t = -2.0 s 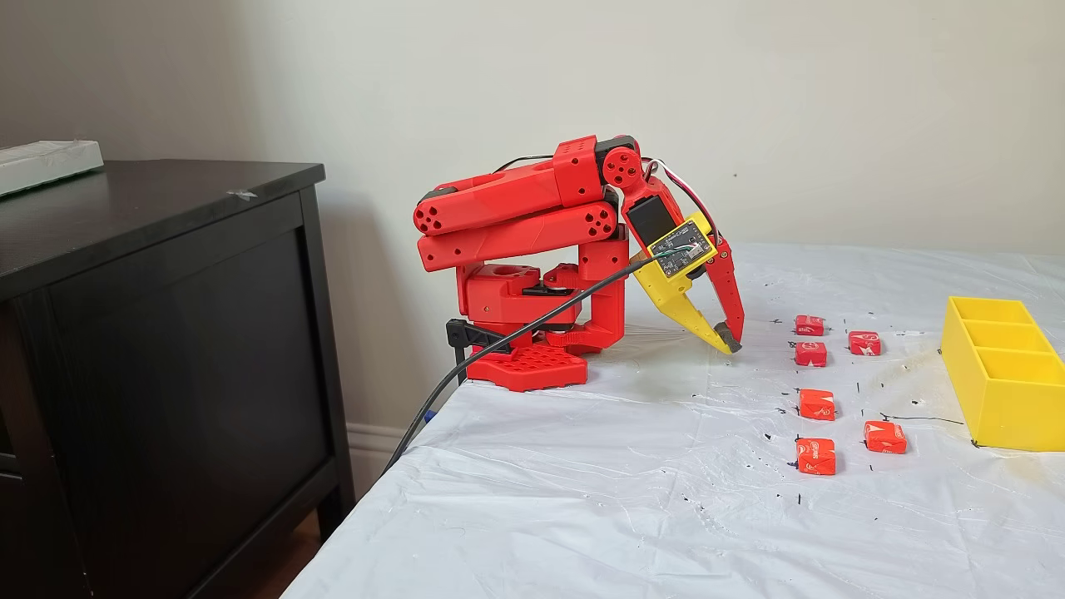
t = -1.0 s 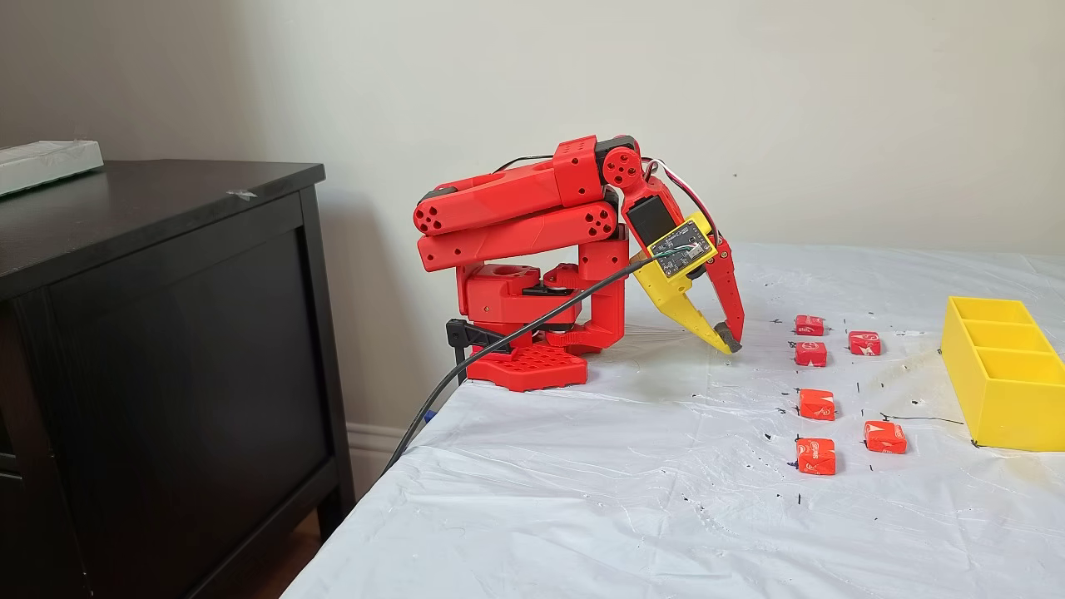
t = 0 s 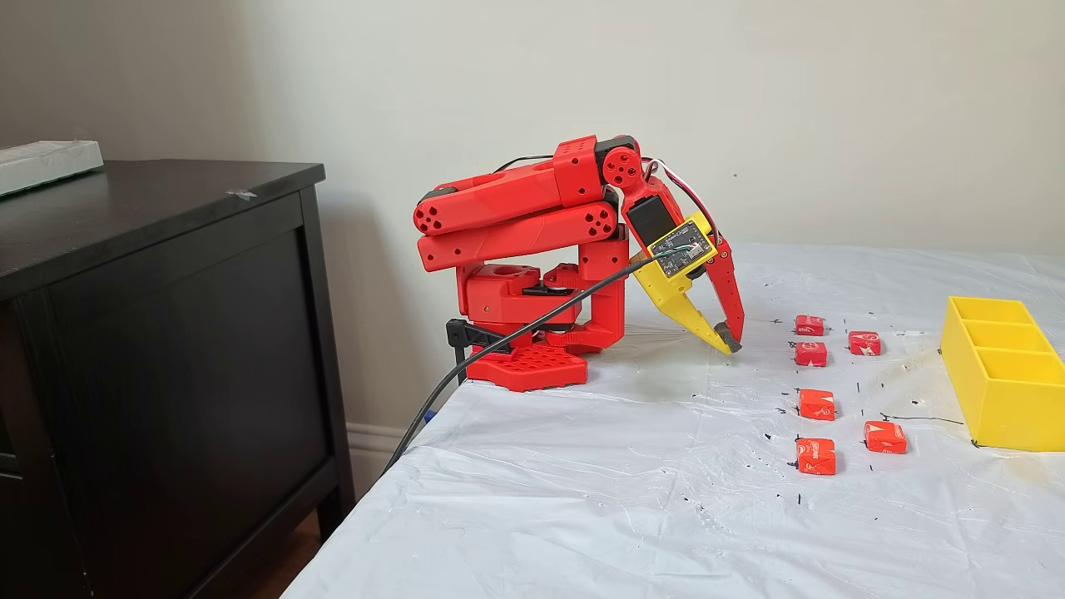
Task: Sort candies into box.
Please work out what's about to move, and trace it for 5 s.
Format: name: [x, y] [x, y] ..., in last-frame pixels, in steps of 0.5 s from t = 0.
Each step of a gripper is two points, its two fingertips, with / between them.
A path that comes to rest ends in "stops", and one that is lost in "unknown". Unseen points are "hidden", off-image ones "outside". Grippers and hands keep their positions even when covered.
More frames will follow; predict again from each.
yellow and red gripper: [730, 353]/[739, 348] [730, 353]/[739, 348] [740, 270]/[751, 263] [789, 243]/[800, 243] [784, 251]/[795, 250] [769, 275]/[842, 271] [766, 304]/[845, 303] [767, 319]/[845, 318] [777, 324]/[838, 322] [787, 329]/[831, 326] [788, 328]/[821, 325]

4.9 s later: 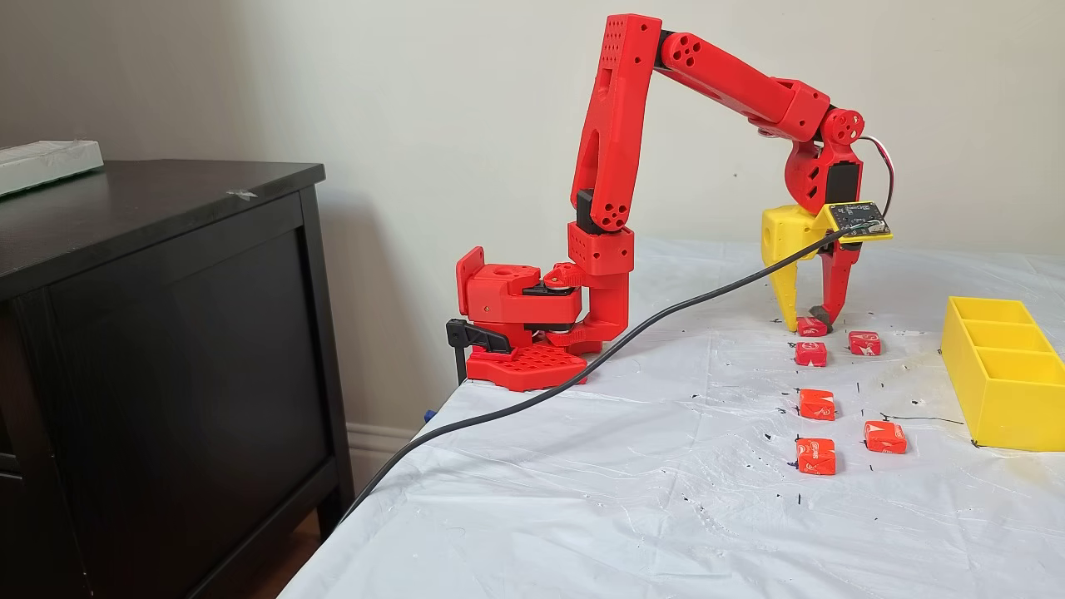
red wrapped candy: [812, 326] [817, 299] [912, 251] [959, 274] hidden hidden hidden hidden hidden hidden hidden
yellow and red gripper: [792, 331]/[825, 328] [797, 306]/[831, 303] [892, 259]/[930, 248] [939, 282]/[979, 270] [956, 292]/[1008, 277] [951, 294]/[1025, 273] [929, 294]/[1014, 274] [882, 293]/[961, 279] [840, 296]/[915, 288] [834, 322]/[910, 317] [836, 342]/[912, 340]

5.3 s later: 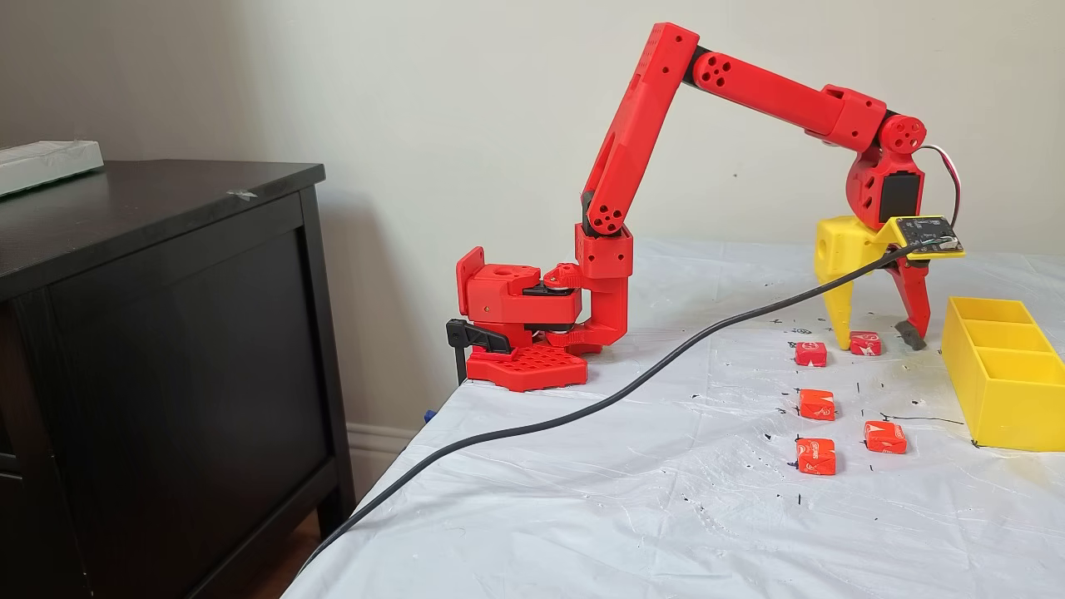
red wrapped candy: [864, 343] [874, 343] [862, 323] [942, 245] [1005, 276] [1002, 301] hidden hidden hidden hidden hidden
yellow and red gripper: [844, 349]/[919, 348] [852, 349]/[890, 348] [840, 328]/[877, 329] [920, 255]/[965, 248] [982, 286]/[1030, 278] [978, 308]/[1027, 304] [977, 306]/[1063, 253] [890, 286]/[921, 277] [815, 294]/[826, 293] [783, 307]/[834, 308] [781, 325]/[863, 325]

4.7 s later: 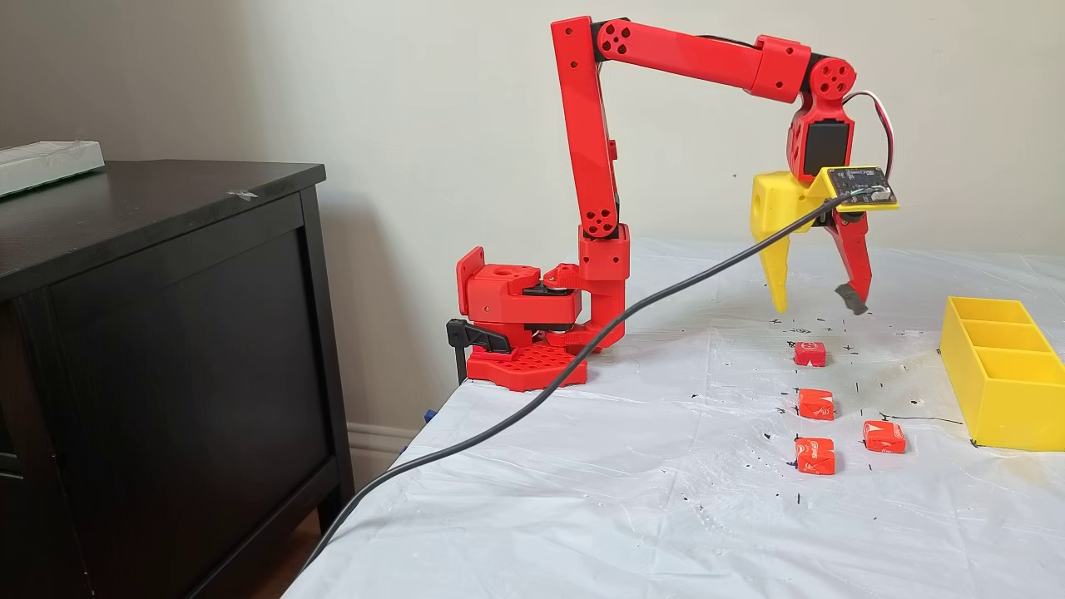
red wrapped candy: [810, 354] [810, 354] [810, 354] [810, 354] [819, 354] [854, 281] [990, 295] [1023, 311] [1025, 313] hidden hidden
yellow and red gripper: [780, 311]/[859, 313] [782, 334]/[865, 333] [777, 356]/[859, 358] [784, 361]/[857, 361] [799, 361]/[835, 359] [832, 291]/[874, 288] [967, 308]/[1017, 299] [1000, 323]/[1052, 316] [1002, 324]/[1053, 318] [1002, 323]/[1063, 241] [920, 317]/[952, 285]

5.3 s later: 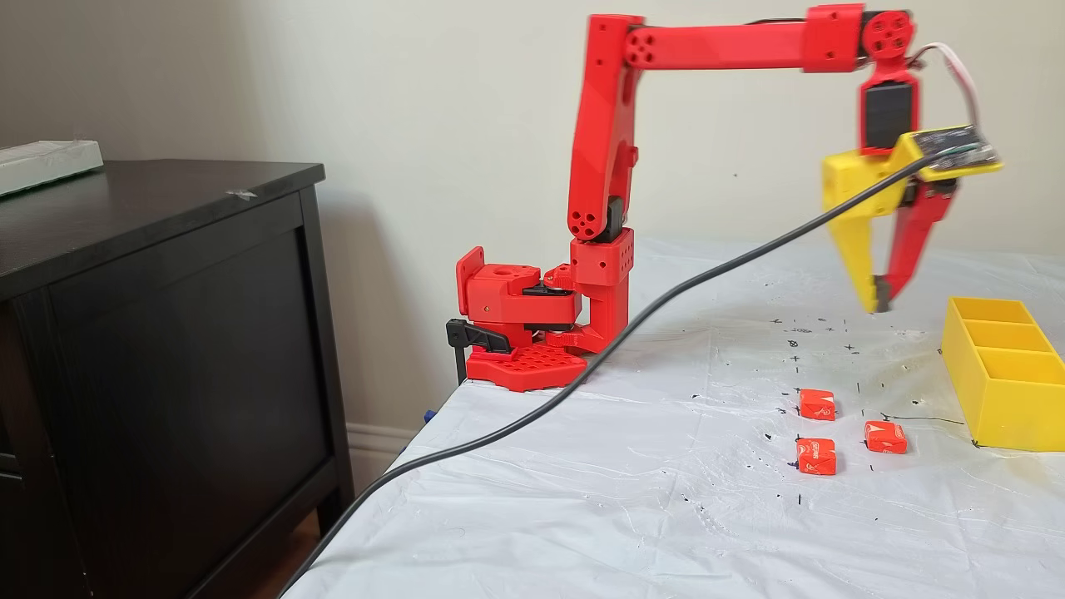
orange wrapped candy: [815, 404] [815, 404] [815, 404] [815, 404] [815, 404] [815, 404] [815, 404] [817, 404] [853, 338] [904, 293] [957, 278]
yellow and red gripper: [870, 313]/[884, 311] [810, 338]/[842, 343] [792, 369]/[887, 361] [777, 390]/[871, 388] [782, 401]/[877, 400] [789, 406]/[883, 404] [780, 411]/[868, 411] [794, 413]/[837, 411] [829, 347]/[875, 342] [882, 304]/[929, 295] [936, 289]/[982, 280]

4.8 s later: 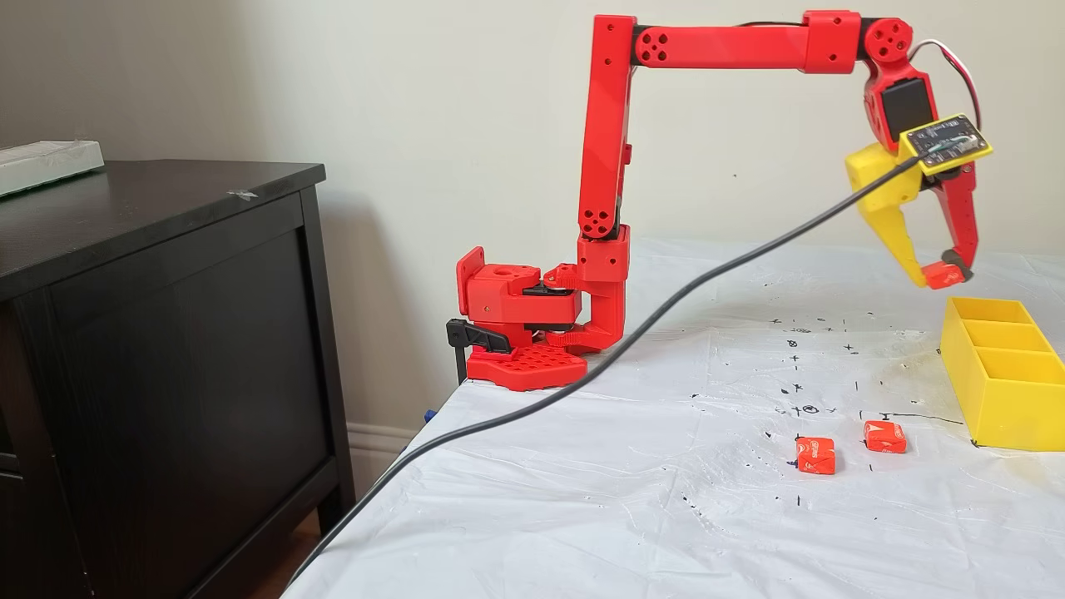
orange wrapped candy: [942, 275] [980, 283] [975, 275] [982, 276] [994, 275] hidden hidden hidden hidden hidden hidden
yellow and red gripper: [920, 286]/[967, 276] [958, 293]/[1005, 285] [953, 285]/[1000, 276] [961, 286]/[1009, 276] [974, 285]/[1019, 273] [969, 286]/[1049, 255] [963, 286]/[1013, 270] [933, 277]/[949, 275] [882, 296]/[897, 295] [846, 336]/[888, 336] [822, 376]/[909, 380]

